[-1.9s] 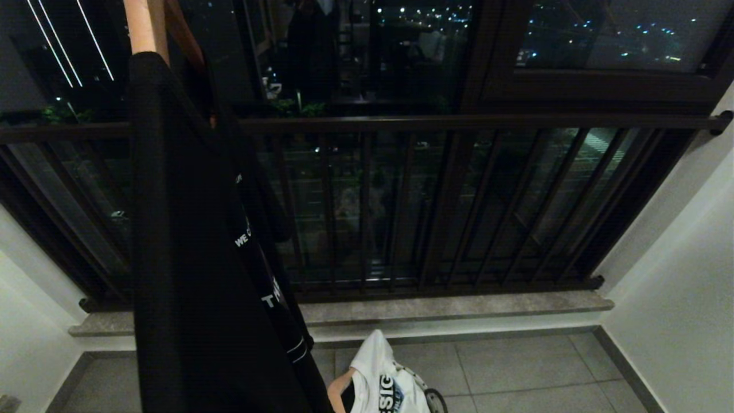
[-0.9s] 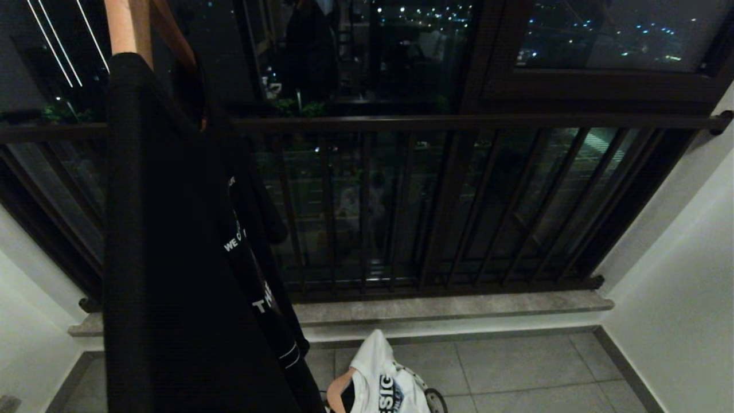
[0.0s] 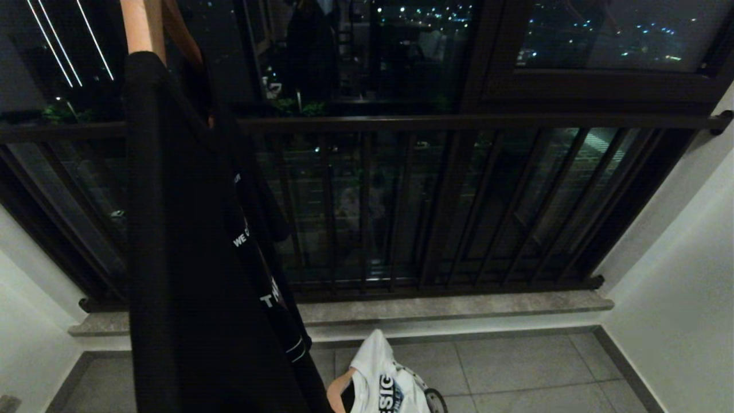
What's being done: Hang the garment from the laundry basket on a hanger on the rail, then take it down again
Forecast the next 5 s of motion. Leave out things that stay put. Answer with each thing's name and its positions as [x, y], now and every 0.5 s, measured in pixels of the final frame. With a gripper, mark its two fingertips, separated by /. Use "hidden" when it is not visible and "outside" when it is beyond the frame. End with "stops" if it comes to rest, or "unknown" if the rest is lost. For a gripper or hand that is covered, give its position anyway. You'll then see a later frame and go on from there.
black printed T-shirt: [209, 257] [210, 257] [203, 257] [193, 257] [194, 257] [203, 257] [208, 257] [203, 257] [196, 257] [191, 257] [198, 257]
wooden hanger: [174, 54] [175, 54] [169, 54] [161, 54] [161, 54] [169, 53] [174, 53] [169, 53] [163, 53] [159, 53] [165, 53]
black robot gripper: outside outside outside outside outside [29, 0]/[78, 54] [81, 0]/[125, 59] [145, 0]/[183, 64] [179, 0]/[211, 65] [205, 0]/[233, 65] [213, 0]/[239, 63]

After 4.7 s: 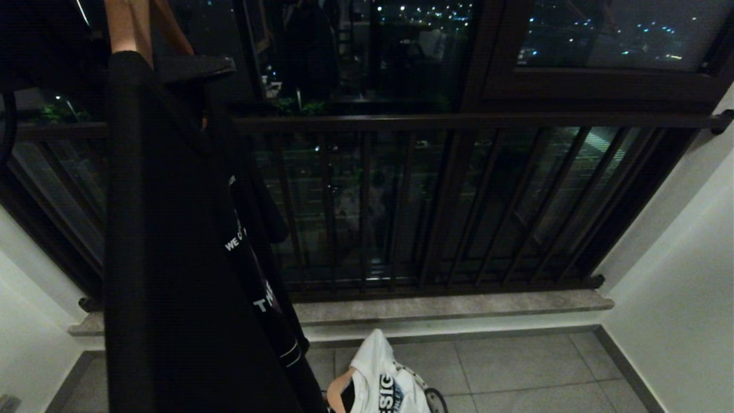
black printed T-shirt: [194, 257] [202, 257] [205, 257] [206, 257] [207, 257] [204, 257] [198, 255] [192, 252] [184, 246] [171, 238] [156, 231]
wooden hanger: [162, 53] [169, 53] [171, 53] [170, 53] [170, 52] [168, 50] [163, 45] [158, 37] [150, 26] [139, 13] [128, 3]
black robot gripper: [208, 0]/[235, 64] [219, 0]/[243, 63] [232, 0]/[249, 51] [242, 11]/[251, 38] [245, 25]/[251, 35] [245, 25]/[251, 33] [242, 18]/[248, 28] [241, 10]/[246, 20] [235, 0]/[242, 8] [222, 0]/[232, 0] [210, 0]/[220, 0]

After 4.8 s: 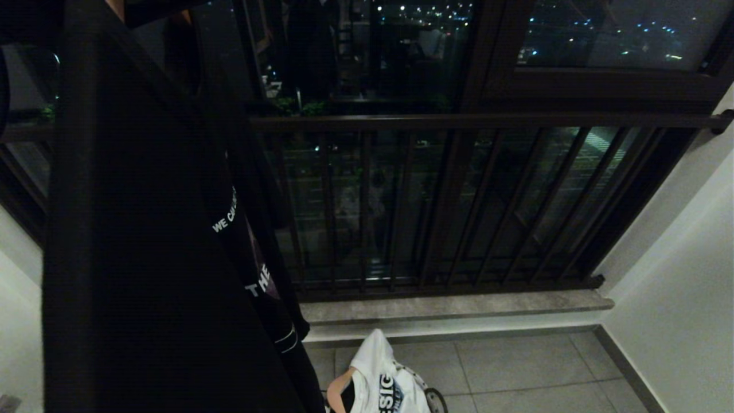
black printed T-shirt: [161, 233] [149, 229] [138, 225] [135, 231] [134, 244] [135, 261] [139, 289] [150, 304] [172, 310] [193, 315] [201, 316]
wooden hanger: [128, 3] hidden hidden hidden hidden [62, 34] [63, 89] [89, 134] [122, 150] [154, 165] [163, 170]
black robot gripper: [210, 0]/[220, 0] outside outside outside outside [111, 0]/[146, 14] [139, 9]/[177, 82] [186, 77]/[212, 132] [216, 104]/[233, 149] [247, 130]/[253, 166] [254, 137]/[258, 172]

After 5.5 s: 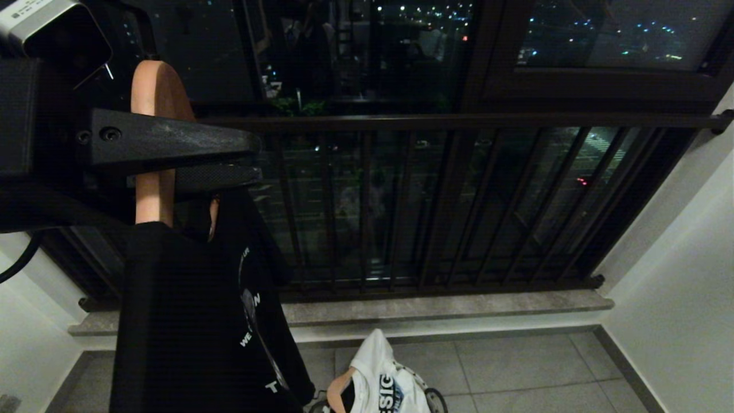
black printed T-shirt: [206, 317] [211, 317] [215, 317] [217, 317] [214, 317] [209, 317] [200, 317] [193, 317] [187, 318] [178, 319] [165, 318]
wooden hanger: [171, 174] [174, 175] [177, 177] [178, 178] [175, 177] [170, 176] [160, 176] [151, 176] [141, 178] [130, 177] [117, 171]
black robot gripper: [259, 142]/[262, 176] [261, 143]/[263, 176] [262, 145]/[264, 177] [262, 145]/[264, 178] [259, 144]/[262, 177] [255, 142]/[259, 175] [247, 141]/[252, 174] [240, 141]/[246, 176] [233, 141]/[241, 177] [223, 138]/[234, 174] [213, 132]/[227, 170]

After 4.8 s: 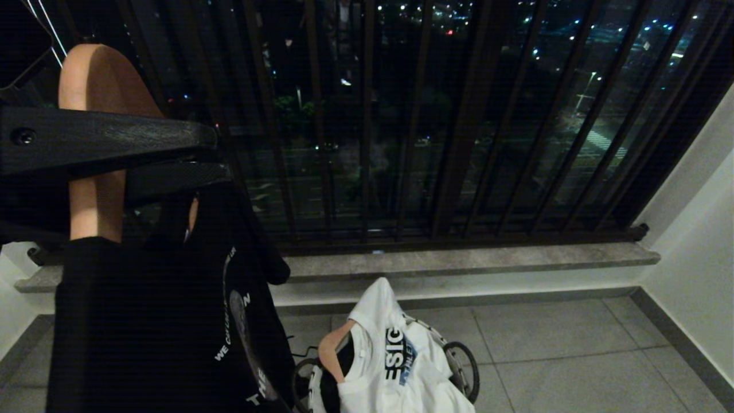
black printed T-shirt: [170, 319] [159, 316] [152, 313] [147, 301] [153, 277] [183, 258] [239, 257] [290, 274] [312, 288] [330, 296] [343, 308]
wooden hanger: [122, 174] [110, 167] [102, 159] [97, 138] [109, 98] [157, 56] [224, 47] [282, 77] [319, 107] [352, 124] [378, 163]
black robot gripper: [217, 135]/[229, 172] [207, 127]/[223, 166] [199, 118]/[218, 158] [192, 94]/[215, 141] [203, 42]/[222, 101] [249, 11]/[262, 60] [316, 7]/[316, 55] [366, 43]/[356, 89] [390, 89]/[378, 117] [424, 115]/[408, 135] [457, 171]/[439, 180]

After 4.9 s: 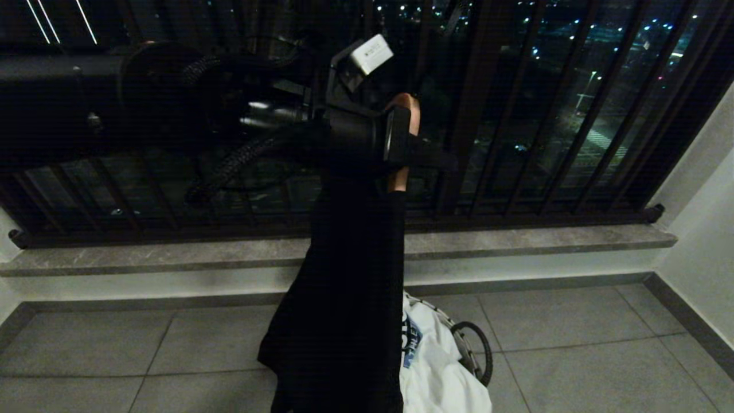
black printed T-shirt: [342, 306] [347, 312] [346, 319] [343, 326] [339, 334] [337, 344] [336, 352] [336, 354] [336, 356] stops
wooden hanger: [376, 155] [381, 186] [381, 212] [378, 229] [380, 249] [383, 278] [386, 305] [391, 321] [400, 337] [405, 348] [411, 360]
black robot gripper: [455, 159]/[437, 170] [463, 203]/[446, 206] [460, 237]/[444, 235] [450, 252]/[435, 249] [441, 275]/[427, 269] [429, 318]/[417, 309] [418, 356]/[408, 344] [419, 372]/[408, 361] [425, 391]/[415, 379] [429, 400]/[419, 392] [433, 409]/[423, 405]

